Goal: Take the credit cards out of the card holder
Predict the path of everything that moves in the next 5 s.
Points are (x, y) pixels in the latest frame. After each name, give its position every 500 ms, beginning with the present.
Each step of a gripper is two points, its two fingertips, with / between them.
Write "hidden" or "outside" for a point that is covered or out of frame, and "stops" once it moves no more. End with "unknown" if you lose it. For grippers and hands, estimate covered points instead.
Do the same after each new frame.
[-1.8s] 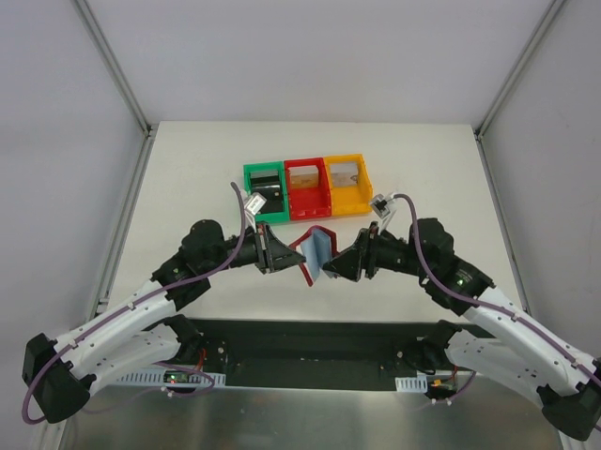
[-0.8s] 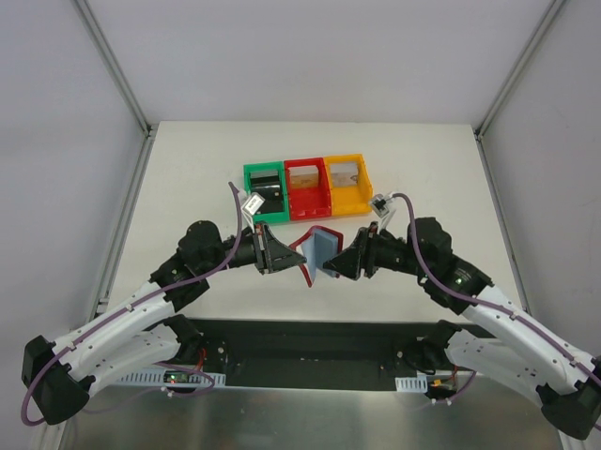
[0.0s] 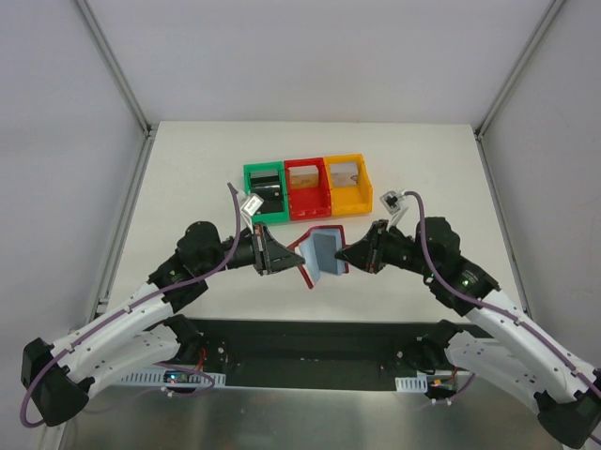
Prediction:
red card holder: (319, 254) (317, 265) (321, 273) (323, 278) stops
robot's left gripper: (304, 258)/(304, 258) (295, 269)/(302, 270) (283, 263)/(294, 264) (296, 268)/(307, 268) (303, 272)/(313, 271) (304, 270)/(314, 270) (322, 265)/(333, 265) (326, 272)/(339, 274) stops
robot's right gripper: (337, 253)/(337, 253) (338, 265)/(338, 264) (339, 273)/(340, 273) (341, 278)/(342, 278) (339, 274)/(346, 275) (345, 273)/(347, 273) stops

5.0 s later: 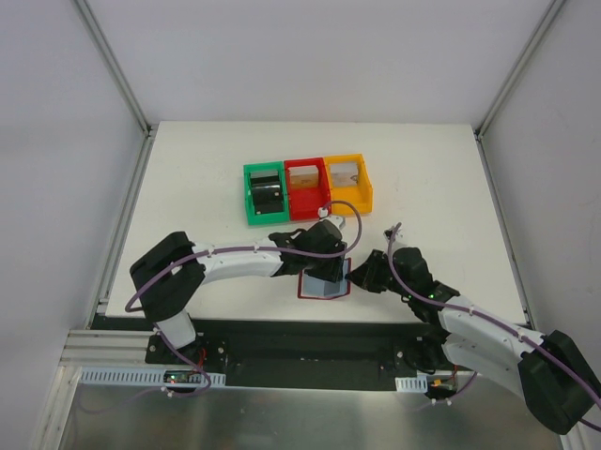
robot's left gripper: (328, 273)/(342, 277) (330, 273)/(338, 276) (313, 270)/(322, 272) (281, 269)/(292, 270) (304, 264)/(313, 266) (315, 266)/(323, 268) (315, 276)/(319, 276) (312, 280)/(315, 280) (312, 279)/(314, 279) (307, 275)/(311, 275) (307, 275)/(311, 275)
robot's right gripper: (346, 275)/(348, 276) (347, 276)/(348, 277) (347, 277)/(348, 278) (347, 276)/(348, 276) (355, 271)/(371, 273) (346, 266)/(353, 266) (327, 277)/(332, 277) stops

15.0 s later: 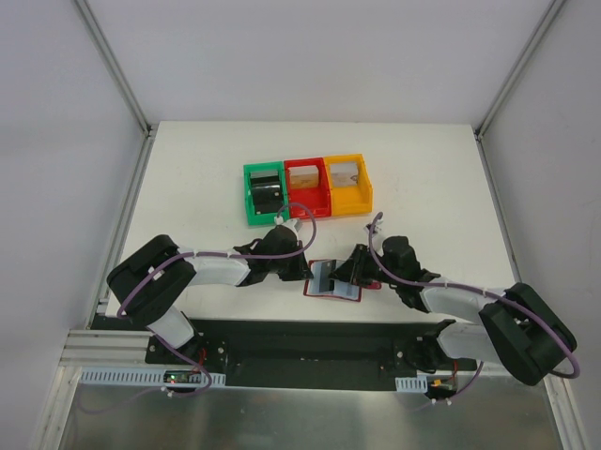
black credit card: (328, 277) (328, 278) (334, 276) (342, 272) (342, 264) (339, 257) (323, 278) (320, 282) (317, 284) (315, 269) (312, 245)
robot's left gripper: (311, 275)/(311, 275) (310, 275)/(311, 275) (308, 275)/(309, 275) (305, 277)/(308, 276) (298, 246)/(317, 249) (295, 244)/(307, 255) (305, 266)/(307, 280) (306, 274)/(307, 280) (306, 278)/(306, 279) (300, 260)/(300, 260) (299, 240)/(299, 240)
robot's right gripper: (329, 275)/(330, 275) (332, 277)/(332, 277) (338, 277)/(338, 277) (346, 273)/(346, 273) (356, 250)/(356, 250) (346, 258)/(346, 258) (327, 278)/(327, 278) (323, 282)/(323, 282) (320, 285)/(322, 280) (334, 261)/(341, 252) (324, 245)/(328, 238)

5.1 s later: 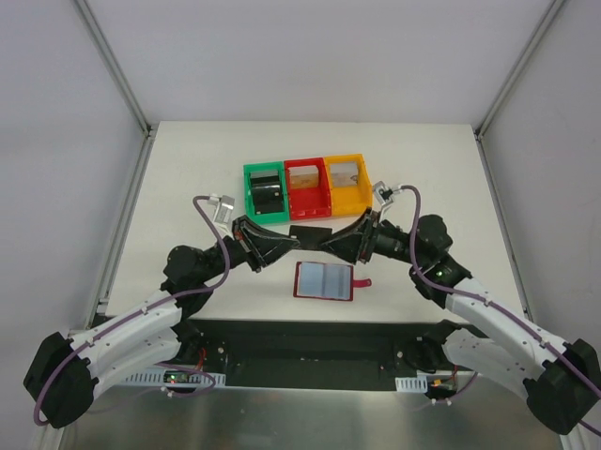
black credit card: (311, 238) (315, 247) (319, 257) (321, 271) (314, 276) (309, 279) (308, 279) (307, 278) (308, 278) (301, 264) (284, 230)
robot's left gripper: (297, 237)/(298, 238) (296, 233)/(298, 241) (272, 217)/(280, 231) (300, 242)/(300, 255) (310, 259)/(309, 268) (311, 267)/(309, 274) (314, 272)/(313, 273) (314, 267)/(314, 272) (314, 268)/(314, 269) (310, 267)/(310, 268) (280, 237)/(280, 238)
robot's right gripper: (320, 244)/(322, 240) (315, 242)/(315, 242) (326, 252)/(326, 252) (333, 278)/(333, 278) (325, 284)/(325, 284) (322, 284)/(322, 284) (321, 283)/(321, 283) (321, 283)/(321, 283) (321, 283)/(321, 283) (320, 284)/(322, 276) (332, 276)/(340, 260)

